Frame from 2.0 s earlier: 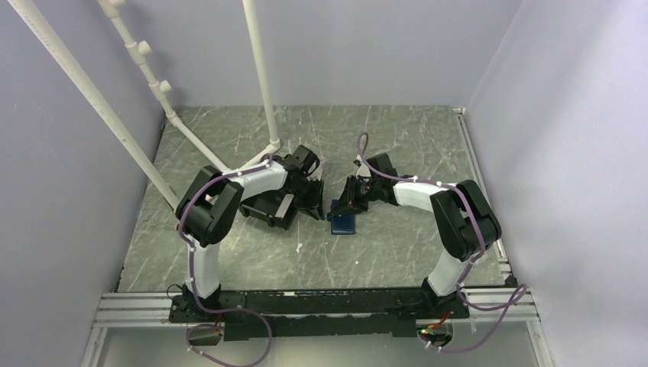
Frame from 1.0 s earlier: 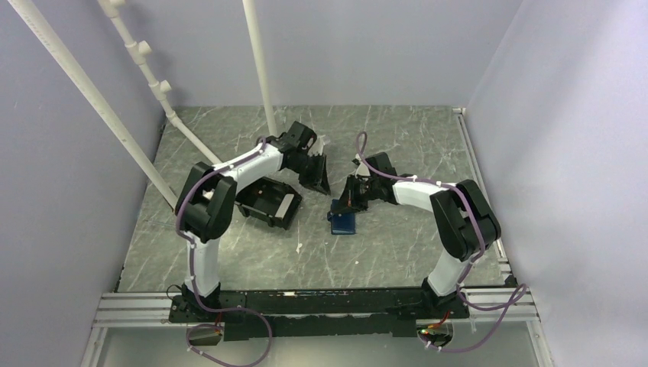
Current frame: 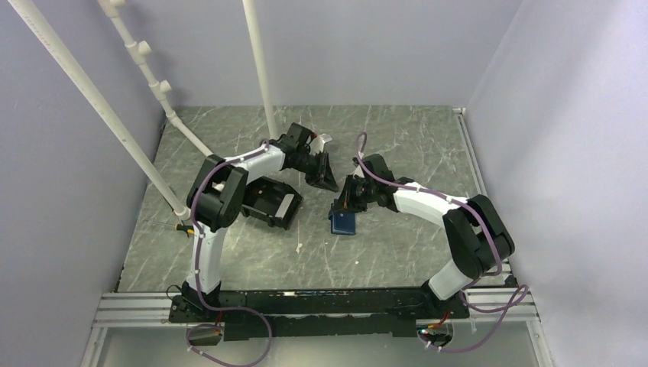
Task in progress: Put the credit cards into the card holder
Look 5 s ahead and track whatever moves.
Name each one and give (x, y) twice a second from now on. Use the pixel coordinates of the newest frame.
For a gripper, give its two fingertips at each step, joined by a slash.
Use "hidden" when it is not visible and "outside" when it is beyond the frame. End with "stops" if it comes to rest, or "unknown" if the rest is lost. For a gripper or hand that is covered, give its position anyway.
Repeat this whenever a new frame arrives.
robot's left gripper: (338, 190)/(339, 190) (345, 208)/(345, 208) (338, 213)/(338, 213) (336, 212)/(336, 212) (335, 211)/(335, 211) (333, 211)/(333, 211) (332, 211)/(332, 211) (327, 212)/(327, 212) (329, 190)/(329, 190) (343, 199)/(343, 199) (340, 203)/(340, 203)

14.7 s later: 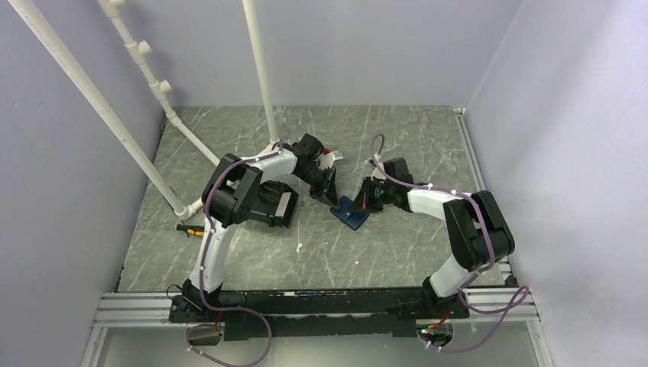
robot's left gripper: (339, 208)/(339, 208) (338, 208)/(338, 208) (341, 206)/(341, 206) (349, 212)/(349, 212) (347, 221)/(347, 221) stops

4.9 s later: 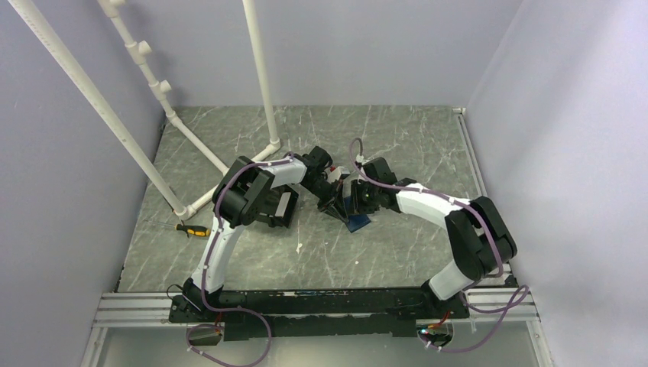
robot's left gripper: (347, 223)/(347, 223) (346, 227)/(346, 227) (342, 230)/(342, 230) (342, 199)/(342, 199) (343, 203)/(343, 203) stops

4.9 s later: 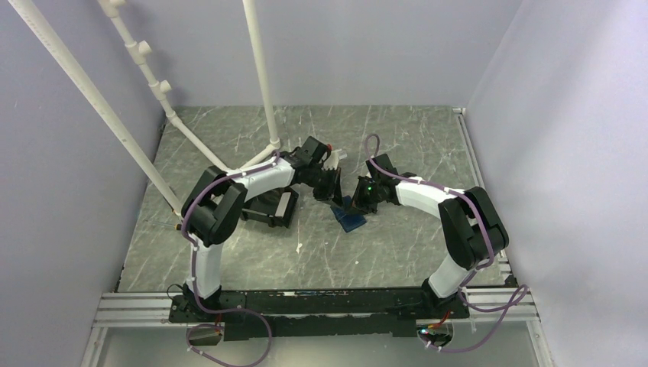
robot's left gripper: (344, 207)/(344, 207) (341, 216)/(341, 216) (341, 217)/(341, 217) (340, 220)/(340, 220) (338, 225)/(339, 225) (329, 195)/(340, 194) (345, 199)/(347, 199) (328, 183)/(343, 184) (334, 234)/(339, 234) (328, 223)/(333, 223) (320, 217)/(336, 216)
robot's right gripper: (349, 217)/(349, 217) (349, 217)/(349, 217) (349, 214)/(349, 214) (354, 216)/(359, 217) (350, 207)/(358, 209) (358, 216)/(371, 219) (346, 230)/(354, 231) (364, 201)/(376, 207) (352, 205)/(358, 208) (346, 249)/(353, 253) (356, 205)/(366, 209)

